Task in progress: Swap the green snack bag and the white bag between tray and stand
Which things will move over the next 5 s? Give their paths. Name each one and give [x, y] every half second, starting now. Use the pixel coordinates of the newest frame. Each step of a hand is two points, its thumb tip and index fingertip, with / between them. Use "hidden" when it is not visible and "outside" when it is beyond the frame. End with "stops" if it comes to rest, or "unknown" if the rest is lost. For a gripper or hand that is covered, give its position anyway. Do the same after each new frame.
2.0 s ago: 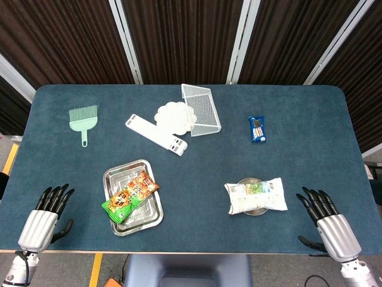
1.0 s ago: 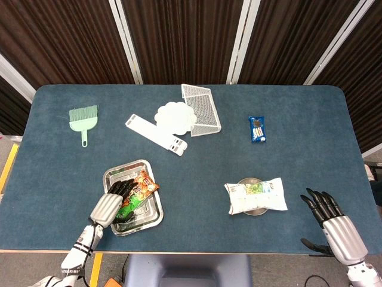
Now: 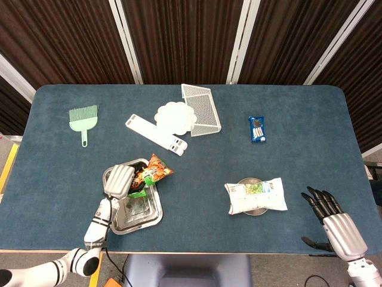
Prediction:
green and orange snack bag: [147, 176] [189, 163] [198, 169] [198, 169] [198, 169] [198, 169] [198, 169] [198, 169] [197, 169] [201, 170] [212, 171]
white snack bag: [256, 196] [256, 196] [256, 196] [256, 196] [254, 193] [248, 193] [217, 207] [203, 210] stops
left robot hand: [142, 187]/[146, 167] [184, 172]/[190, 150] [200, 177]/[208, 151] [124, 202]/[128, 171] [87, 213]/[87, 181] [76, 213]/[74, 182] [72, 211]/[69, 180] [68, 210]/[63, 178] [66, 208]/[60, 176] stops
right robot hand: [301, 238]/[301, 194] [302, 233]/[301, 189] [301, 231]/[302, 186] [270, 225]/[261, 185] [257, 210]/[251, 179] [252, 204]/[247, 179] [225, 214]/[213, 187] [216, 208]/[204, 171] [213, 181]/[203, 145] [211, 178]/[202, 149] [223, 175]/[216, 152]

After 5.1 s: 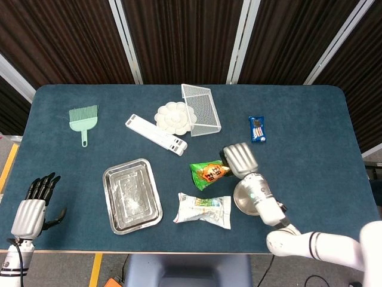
green and orange snack bag: [214, 172] [252, 192] stops
white snack bag: [203, 210] [203, 210] [203, 210] [203, 210] [203, 210] [205, 211] [203, 206] [172, 198] [131, 191] [141, 201] [142, 205]
rectangular metal tray: [133, 197] [133, 197] [133, 197] [133, 197] [133, 197] [133, 197] [133, 197] [133, 197] [133, 197] [144, 194] [147, 194]
left robot hand: [66, 208]/[60, 176] [74, 210]/[70, 179] [87, 217]/[89, 185] [131, 231]/[143, 200] [171, 227]/[187, 199] [182, 222]/[198, 197] [182, 219]/[195, 197] [153, 215]/[162, 192] [114, 210]/[119, 186] [124, 217]/[132, 192] [127, 223]/[142, 187]
right robot hand: [226, 174]/[220, 153] [265, 195]/[259, 173] [262, 204]/[252, 167] [286, 214]/[282, 171] [299, 219]/[299, 176] [300, 220]/[299, 176] [299, 221]/[298, 177] [296, 222]/[294, 179] [294, 225]/[290, 182] stops

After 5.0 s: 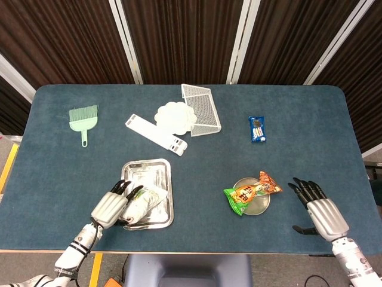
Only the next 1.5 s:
white snack bag: [142, 205] [136, 206] [135, 210] [134, 212]
left robot hand: [128, 222]/[143, 187] [118, 228]/[135, 193] [121, 234]/[136, 199] [106, 239]/[115, 204]

